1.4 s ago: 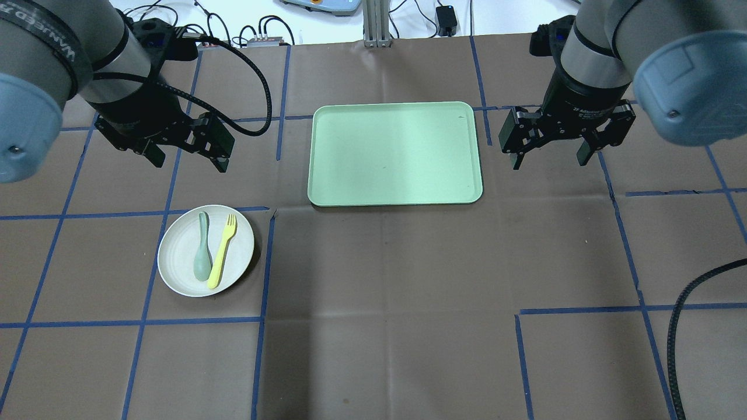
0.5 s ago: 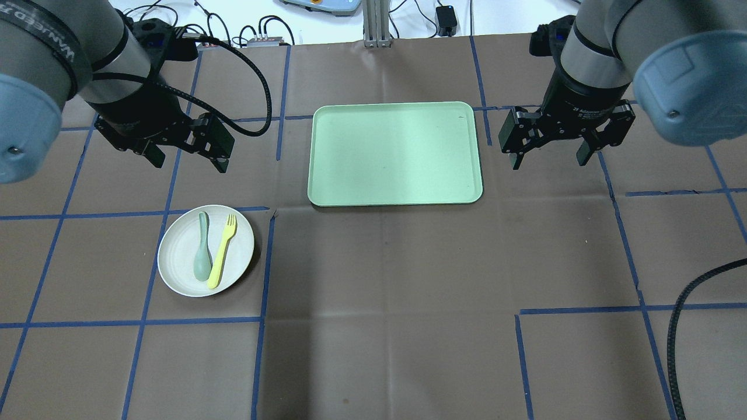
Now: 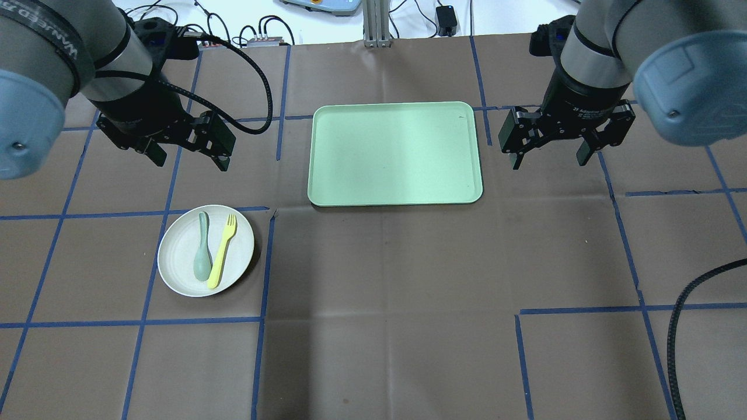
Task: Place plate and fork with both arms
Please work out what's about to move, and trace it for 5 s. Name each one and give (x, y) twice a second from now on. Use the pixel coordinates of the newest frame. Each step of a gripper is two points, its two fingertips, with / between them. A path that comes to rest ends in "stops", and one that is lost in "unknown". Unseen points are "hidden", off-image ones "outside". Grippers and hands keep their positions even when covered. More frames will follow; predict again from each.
robot's left gripper: (166, 162)/(223, 166) (190, 162)/(245, 161) (173, 189)/(227, 187) (141, 219)/(189, 217) (147, 218)/(186, 222) (143, 228)/(177, 234) (145, 234)/(176, 240) (152, 235)/(181, 240) (166, 237)/(180, 239) (170, 237)/(177, 238) (175, 230)/(176, 230)

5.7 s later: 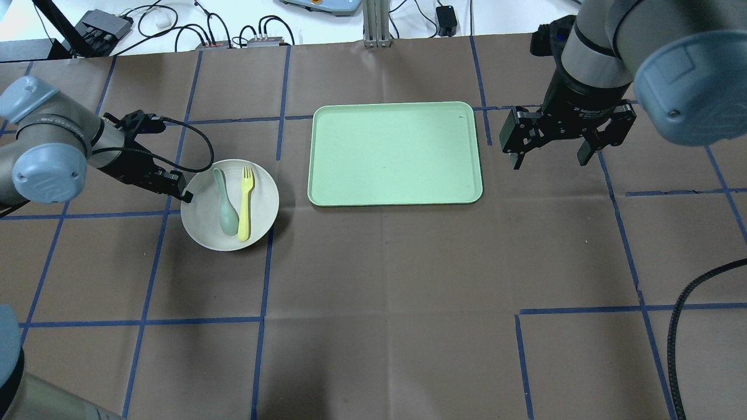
white round plate: (230, 205) (284, 166) (318, 149) (342, 145) (365, 143) (385, 142) stops
yellow plastic fork: (245, 203) (299, 164) (332, 149) (355, 146) (377, 144) (397, 143) stops
grey-green plastic spoon: (225, 203) (279, 165) (312, 150) (336, 146) (359, 144) (379, 143) stops
robot's left gripper: (194, 192)/(195, 192) (238, 162)/(240, 162) (290, 141)/(291, 140) (329, 128)/(330, 128) (341, 132)/(342, 132) (342, 137)/(344, 137) (343, 139)/(344, 139) (326, 133)/(350, 132) (266, 115)/(310, 117) (201, 132)/(257, 137) (175, 196)/(231, 201)
robot's right gripper: (517, 163)/(578, 160) (517, 163)/(578, 160) (517, 163)/(578, 160) (517, 164)/(578, 160) (517, 164)/(578, 160) (517, 163)/(578, 160) (517, 163)/(578, 160) (517, 163)/(578, 160) (517, 162)/(578, 160) (514, 154)/(574, 151) (507, 136)/(567, 133)

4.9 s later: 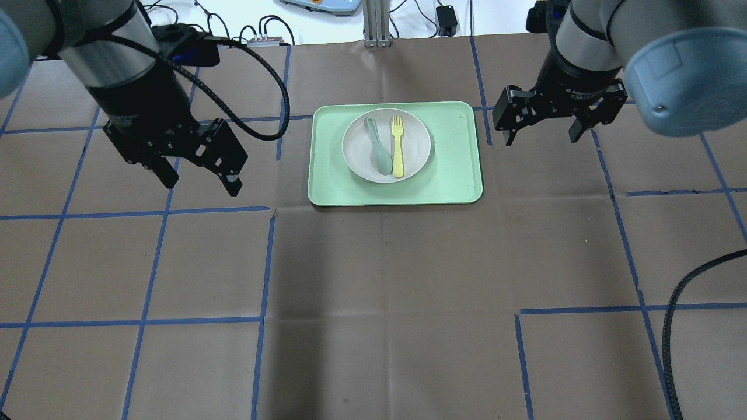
robot's left gripper: (177, 180)/(235, 186) (155, 210)/(211, 212) (131, 184)/(191, 187) (153, 183)/(212, 188) (167, 188)/(225, 192) stops
robot's right gripper: (510, 141)/(570, 138) (488, 113)/(543, 111) (422, 96)/(471, 95) (385, 100)/(428, 100) (380, 118)/(420, 119) (386, 134)/(417, 134) (392, 142)/(412, 143) (392, 148)/(412, 148) (393, 148)/(410, 149) (395, 147)/(408, 147) (396, 146)/(403, 146)

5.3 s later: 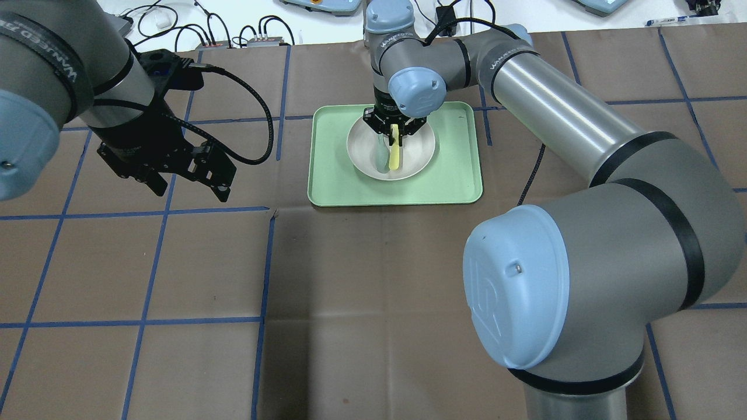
yellow plastic fork: (394, 139) (401, 127) (428, 124) (458, 131) (464, 139) (461, 147) stops
robot's right gripper: (395, 142)/(402, 142) (396, 127)/(404, 128) (425, 125)/(433, 125) (464, 136)/(472, 136) (460, 147)/(467, 147) (456, 147)/(471, 147) (455, 127)/(496, 125) (493, 130)/(542, 126) (516, 144)/(575, 141) (518, 136)/(578, 134) (517, 135)/(576, 133)

